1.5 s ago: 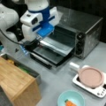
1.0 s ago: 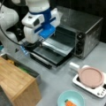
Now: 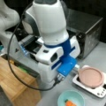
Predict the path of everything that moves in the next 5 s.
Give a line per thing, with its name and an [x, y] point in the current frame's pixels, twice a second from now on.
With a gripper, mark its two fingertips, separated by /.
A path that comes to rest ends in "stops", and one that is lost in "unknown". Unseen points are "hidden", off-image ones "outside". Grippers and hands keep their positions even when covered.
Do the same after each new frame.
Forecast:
orange toy carrot: [71, 104] [71, 104] [71, 104] [71, 104] [71, 104] hidden hidden [75, 104] [76, 104] hidden hidden
gripper: [59, 81]/[70, 69] [75, 103]/[85, 88] [72, 104]/[83, 89] [70, 104]/[80, 91] outside/[79, 93] outside/[78, 94] outside/[77, 94] outside/[76, 95] outside/[75, 96] outside/[76, 98] outside/[76, 99]

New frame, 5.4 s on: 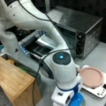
orange toy carrot: hidden hidden hidden [74, 102] [77, 100] [85, 91] [95, 81] [99, 77] [99, 77] [99, 78] [99, 78]
gripper: outside/[76, 99] outside/[74, 104] outside/[73, 104] outside/[73, 101] [73, 101]/[76, 96] [80, 94]/[83, 88] [89, 82]/[93, 77] [93, 76]/[97, 72] [95, 77]/[98, 73] [95, 79]/[98, 74] [94, 79]/[98, 74]

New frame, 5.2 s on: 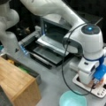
orange toy carrot: [99, 78] [96, 77] [95, 76] stops
gripper: [94, 78]/[98, 74] [93, 79]/[99, 72] [91, 81]/[100, 72] [87, 78]/[96, 68] [80, 85]/[89, 74] [69, 103]/[78, 88] outside/[72, 102] outside/[72, 104] outside/[69, 104] outside/[67, 104] outside/[69, 104]

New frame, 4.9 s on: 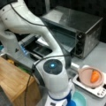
teal bowl: [73, 103] [73, 103] [73, 103] [73, 102] [75, 98] [76, 92] [78, 84] [84, 70] [83, 61] [75, 54] [65, 48]
gripper: outside/[69, 104] outside outside outside outside [66, 104]/[67, 104] [73, 94]/[73, 93] [77, 79]/[77, 79] [76, 72]/[76, 71] [68, 64]/[68, 64] [58, 57]/[59, 57]

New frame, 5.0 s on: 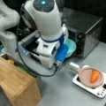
teal bowl: [65, 48] [63, 43] [62, 40] [57, 40] [53, 41] [52, 41] [53, 41] [57, 40] [58, 42] stops
gripper: [58, 57]/[59, 57] [57, 51]/[57, 51] [56, 48]/[56, 47] [50, 47]/[50, 47] [45, 48]/[45, 48] [45, 48]/[45, 48] [48, 47]/[48, 47] [51, 46]/[51, 46] [51, 46]/[52, 45] [49, 48]/[55, 41] [46, 48]/[54, 40]

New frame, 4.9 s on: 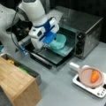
gripper: [47, 48]/[54, 40] [46, 46]/[54, 38] [52, 48]/[61, 39] [63, 54]/[72, 45] [71, 59]/[82, 51] [85, 67]/[98, 58] [89, 65]/[104, 58] [89, 66]/[104, 59] [89, 71]/[104, 66] [88, 74]/[104, 70] [87, 75]/[103, 73]

